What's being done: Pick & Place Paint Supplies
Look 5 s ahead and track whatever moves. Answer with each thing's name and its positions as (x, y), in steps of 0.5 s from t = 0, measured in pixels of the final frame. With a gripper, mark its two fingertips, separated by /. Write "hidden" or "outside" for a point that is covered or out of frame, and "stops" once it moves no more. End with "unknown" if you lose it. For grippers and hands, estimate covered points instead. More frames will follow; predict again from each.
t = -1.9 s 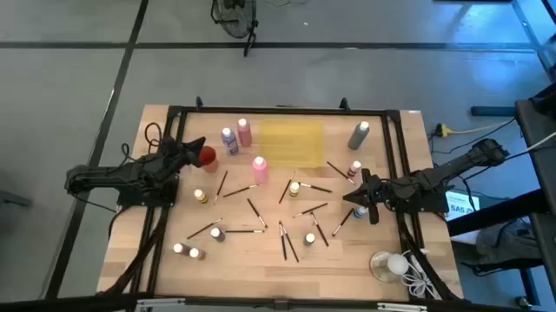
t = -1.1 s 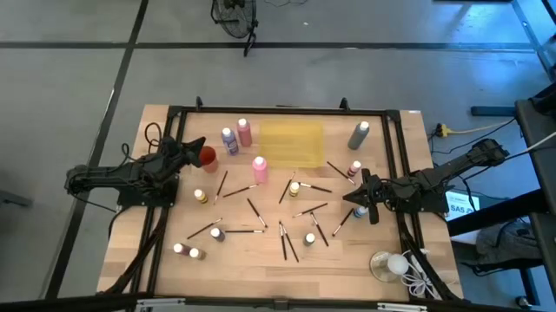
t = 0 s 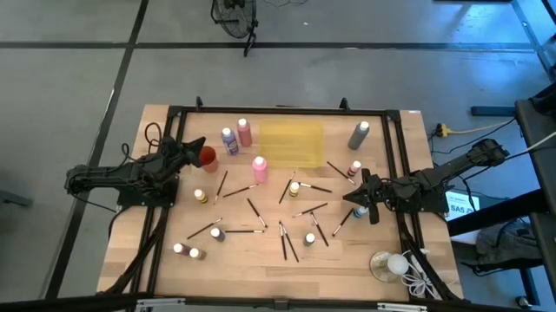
robot's left gripper: (205, 138)/(206, 138) (205, 138)/(206, 138) (205, 137)/(205, 137) (205, 137)/(205, 137) (202, 131)/(203, 131) (166, 100)/(168, 105) (165, 76)/(173, 89) (174, 72)/(184, 86) (188, 74)/(198, 88) (195, 79)/(205, 90) (202, 91)/(210, 102)
robot's right gripper: (343, 198)/(343, 198) (345, 195)/(345, 195) (353, 193)/(353, 192) (372, 174)/(367, 165) (379, 146)/(381, 138) (380, 130)/(388, 121) (400, 102)/(409, 93) (415, 79)/(429, 72) (384, 84)/(399, 80) (356, 102)/(369, 98) (365, 112)/(377, 109)

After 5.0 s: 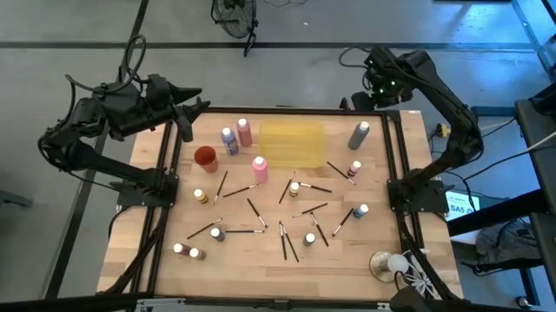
gray paint bottle: (358, 135) (358, 135) (358, 135) (358, 135) (358, 135) (358, 135) (358, 135) (358, 135) (358, 135) (356, 130) (343, 123)
robot's left gripper: (202, 91)/(210, 102) (205, 91)/(213, 103) (209, 93)/(218, 104) stops
robot's right gripper: (365, 112)/(377, 109) (363, 124)/(375, 121) (359, 126)/(371, 123) (358, 127)/(369, 123) (360, 127)/(370, 124) (359, 128)/(369, 125) (359, 128)/(369, 126) (359, 130)/(366, 127) (359, 129)/(365, 127) (359, 125)/(365, 123) (349, 115)/(355, 112)

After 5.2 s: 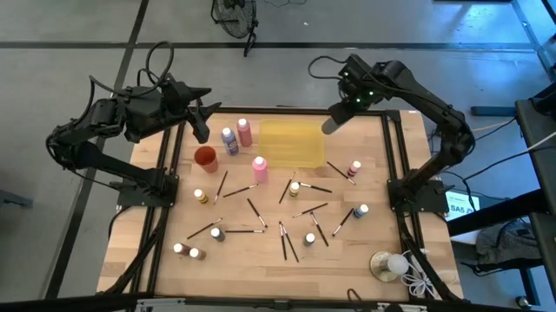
gray paint bottle: (334, 120) (321, 121) (323, 122) (326, 120) (328, 117) (327, 120) (326, 123) (324, 124) hidden hidden hidden
yellow plastic tray: (291, 144) (291, 144) (293, 144) (297, 142) (301, 139) stops
robot's left gripper: (212, 90)/(221, 103) (212, 91)/(221, 104) (212, 91)/(221, 104) (212, 91)/(221, 104) (212, 91)/(221, 104) (212, 91)/(221, 104) (212, 91)/(221, 104) (213, 93)/(221, 106) (213, 93)/(221, 106) (216, 108)/(221, 123) (241, 148)/(241, 162)
robot's right gripper: (340, 117)/(345, 114) (325, 118)/(330, 115) (325, 120)/(330, 116) (330, 117)/(335, 113) (330, 116)/(335, 112) (328, 118)/(333, 114) (326, 121)/(332, 116) (323, 122)/(332, 115) (321, 112)/(332, 103) (309, 137)/(313, 125) (315, 195)/(312, 176)

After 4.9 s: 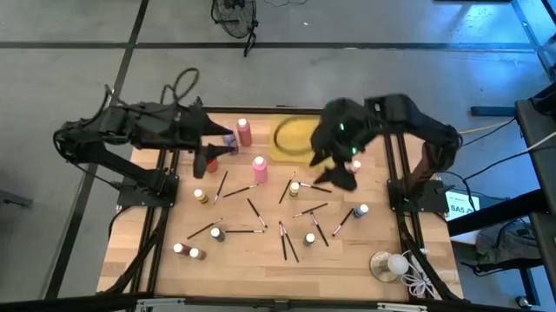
robot's left gripper: (235, 137)/(237, 152) (243, 174)/(241, 189) (236, 201)/(233, 217) (245, 223)/(243, 239) (257, 218)/(256, 232) (258, 226)/(260, 239) (255, 234)/(255, 244) (261, 227)/(261, 237) (266, 228)/(266, 237) stops
robot's right gripper: (314, 186)/(310, 169) (303, 214)/(305, 195) (300, 266)/(297, 239) (320, 254)/(325, 225) (330, 273)/(331, 242) (348, 301)/(343, 270) (352, 298)/(347, 269) (353, 289)/(349, 263) stops

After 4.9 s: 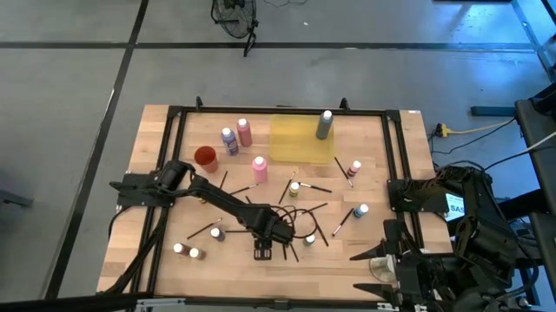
black paintbrush: (245, 231) (245, 231) (245, 231) (245, 231) (245, 231) (245, 231) (245, 231) (245, 231) hidden hidden (210, 153)
robot's left gripper: (266, 230)/(266, 240) (263, 229)/(263, 239) (264, 229)/(264, 239) (265, 229)/(264, 238) (263, 231)/(263, 238) (263, 232)/(263, 235) (263, 232)/(263, 232) (264, 230)/(264, 230) (272, 217)/(272, 217) (260, 175)/(260, 175) (224, 139)/(224, 139)
robot's right gripper: (354, 285)/(351, 259) (355, 287)/(352, 261) (355, 287)/(352, 261) (355, 286)/(352, 261) (356, 285)/(352, 259) (356, 285)/(353, 260) (357, 287)/(353, 262) (358, 289)/(354, 264) (358, 289)/(353, 263) (347, 277)/(344, 252) (333, 250)/(334, 226)

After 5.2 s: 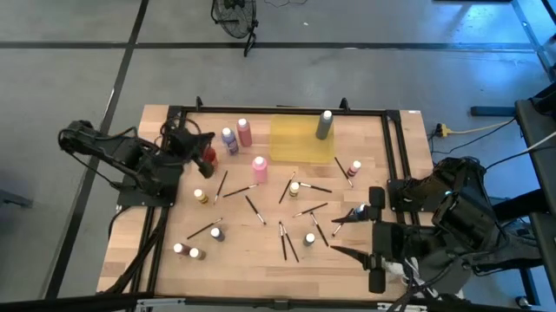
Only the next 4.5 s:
robot's left gripper: (214, 133)/(214, 133) (201, 128)/(201, 128) (200, 129)/(200, 129) (204, 134)/(204, 134) (204, 136)/(205, 136) (201, 133)/(205, 135) (199, 127)/(206, 129) (217, 127)/(221, 130) (225, 124)/(229, 126) (219, 123)/(224, 125)
robot's right gripper: (330, 245)/(332, 221) (327, 240)/(329, 216) (325, 234)/(327, 211) (323, 231)/(326, 208) (323, 230)/(325, 207) (323, 230)/(325, 207) (322, 229)/(324, 206) (320, 227)/(322, 204) (317, 226)/(320, 203) (315, 221)/(318, 198)

